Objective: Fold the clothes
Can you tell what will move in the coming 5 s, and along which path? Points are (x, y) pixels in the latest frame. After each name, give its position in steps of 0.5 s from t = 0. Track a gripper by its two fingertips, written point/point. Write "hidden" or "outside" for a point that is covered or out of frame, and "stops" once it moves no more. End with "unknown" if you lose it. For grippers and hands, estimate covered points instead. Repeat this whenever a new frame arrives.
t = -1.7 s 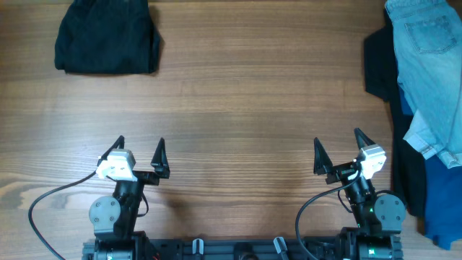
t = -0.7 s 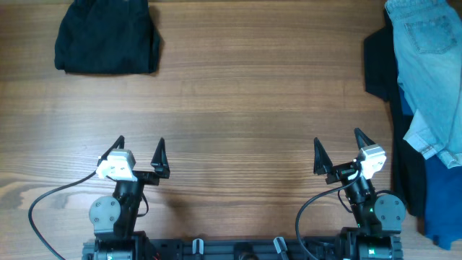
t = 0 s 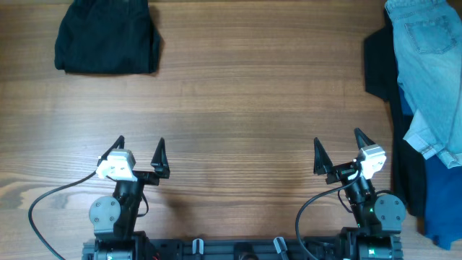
robot's left gripper: (124, 138)/(161, 140) (124, 138)/(161, 140) (124, 138)/(161, 140) (124, 138)/(161, 140) (126, 132)/(163, 137) (127, 112)/(164, 114) (140, 100)/(172, 95) (146, 97)/(176, 93) stops
robot's right gripper: (315, 140)/(352, 130) (315, 140)/(352, 130) (315, 140)/(352, 130) (316, 139)/(353, 129) (327, 133)/(370, 120) (324, 91)/(364, 76) (319, 55)/(356, 42) (344, 39)/(384, 35) (448, 58)/outside (451, 89)/outside (449, 100)/(450, 101)

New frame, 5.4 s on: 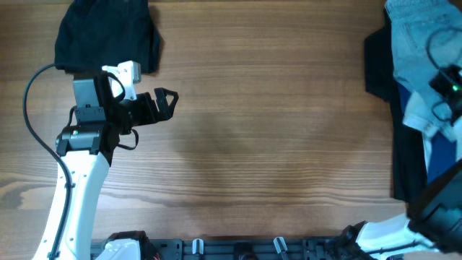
light blue denim shorts: (432, 68) (397, 64) (390, 69) (390, 69) (390, 70) (310, 89) (273, 104) stops
robot's left gripper: (146, 100)/(176, 95) (146, 98)/(176, 93) (146, 96)/(176, 92) (146, 96)/(176, 92) (146, 96)/(176, 92) (139, 93)/(169, 87) (134, 95)/(164, 87) (134, 95)/(164, 87) (134, 95)/(164, 87) (141, 99)/(168, 89) (157, 101)/(186, 94)
robot's right gripper: (444, 68)/(445, 68) (382, 57)/(382, 57) (389, 59)/(400, 65) (379, 60)/(396, 69) (382, 57)/(382, 57) (265, 80)/(265, 80) (312, 62)/(343, 69) (339, 84)/(342, 86) (381, 90)/(382, 91) (339, 62)/(351, 67) (306, 58)/(328, 61)

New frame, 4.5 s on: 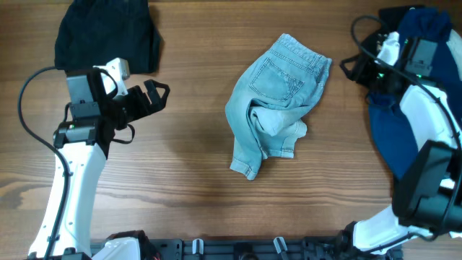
light blue denim shorts: (276, 102) (276, 102) (276, 102) (276, 102) (276, 102) (275, 101) (267, 101) (250, 103) (234, 105) (210, 116) (206, 118)
robot's left gripper: (141, 99)/(168, 89) (157, 101)/(186, 94) (158, 102)/(186, 94) (155, 102)/(184, 94) (153, 102)/(182, 94) (153, 102)/(182, 94) (125, 86)/(157, 74) (106, 77)/(140, 65) (96, 77)/(131, 64) (61, 88)/(96, 68) (103, 96)/(136, 83)
robot's right gripper: (339, 62)/(351, 67) (306, 58)/(328, 61) (307, 46)/(341, 49) (301, 48)/(325, 52) (302, 66)/(323, 72) (305, 70)/(310, 71) (304, 30)/(304, 30) (216, 35)/(217, 35) (200, 55)/(200, 55) (149, 146)/(174, 129) (246, 80)/(277, 75)

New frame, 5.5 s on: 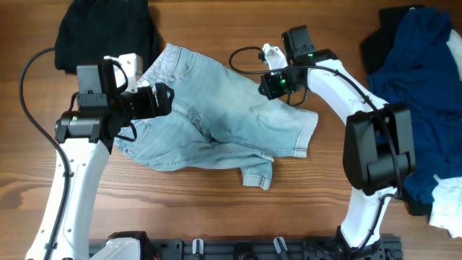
light blue denim shorts: (208, 118) (213, 110) (227, 99) (241, 87) (246, 83) (246, 83) (246, 82) (248, 78) (256, 70) (262, 79) (266, 81)
robot's left gripper: (138, 96)/(172, 93) (138, 94)/(172, 91) (143, 92)/(177, 90) (154, 120)/(185, 116) (160, 121)/(181, 117) (163, 117)/(185, 112) (163, 116)/(185, 111) (163, 116)/(185, 111) (162, 123)/(186, 117) (159, 129)/(186, 122) (182, 133)/(201, 125)
robot's right gripper: (260, 89)/(262, 88) (266, 57)/(266, 56) (287, 20)/(308, 13) (289, 78)/(322, 79) (293, 135)/(322, 140) (298, 136)/(319, 141) (308, 121)/(316, 122) (313, 100)/(313, 100) (327, 97)/(327, 97) (315, 109)/(342, 119) (317, 88)/(345, 98)

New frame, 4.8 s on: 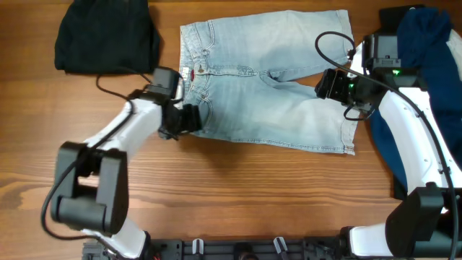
light blue denim shorts: (266, 81) (266, 81) (255, 88) (244, 96) (240, 99) (239, 98) (245, 109) (246, 108) (242, 101) (239, 101) (238, 104)
robot's left gripper: (179, 130)/(201, 124) (174, 131)/(191, 121) (154, 136)/(154, 136) (155, 133)/(155, 133) (155, 133)/(155, 133) (154, 139)/(155, 138) (154, 153)/(154, 153) (154, 149)/(155, 148) (156, 117)/(157, 117) (150, 136)/(150, 136) (185, 201)/(185, 201)
robot's right gripper: (317, 88)/(345, 98) (316, 87)/(346, 100) (310, 109)/(331, 121) (295, 170)/(314, 182) (311, 163)/(323, 174) (318, 159)/(319, 160) (375, 120)/(376, 121) (357, 86)/(358, 86) (320, 51)/(320, 52) (328, 58)/(329, 58) (339, 97)/(339, 98)

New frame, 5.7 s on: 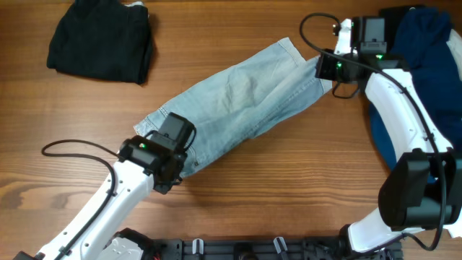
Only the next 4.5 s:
light blue denim shorts: (235, 108) (230, 112) (225, 116) (233, 119) (250, 121) (254, 120) (254, 118) (254, 118) (258, 115) (264, 110)
robot's left gripper: (169, 172)/(171, 168) (147, 123)/(169, 96) (145, 149)/(172, 126) (146, 148)/(173, 125) (146, 148)/(173, 125) (151, 143)/(181, 122) (174, 181)/(191, 165) (172, 176)/(189, 161) (183, 169)/(183, 169) (192, 109)/(193, 109)
robot's right gripper: (318, 63)/(318, 63) (268, 41)/(298, 41) (276, 46)/(303, 46) (284, 76)/(295, 76) (328, 108)/(335, 116) (329, 75)/(354, 94) (342, 81)/(370, 101) (342, 81)/(370, 101) (342, 82)/(370, 101) (338, 85)/(366, 104)

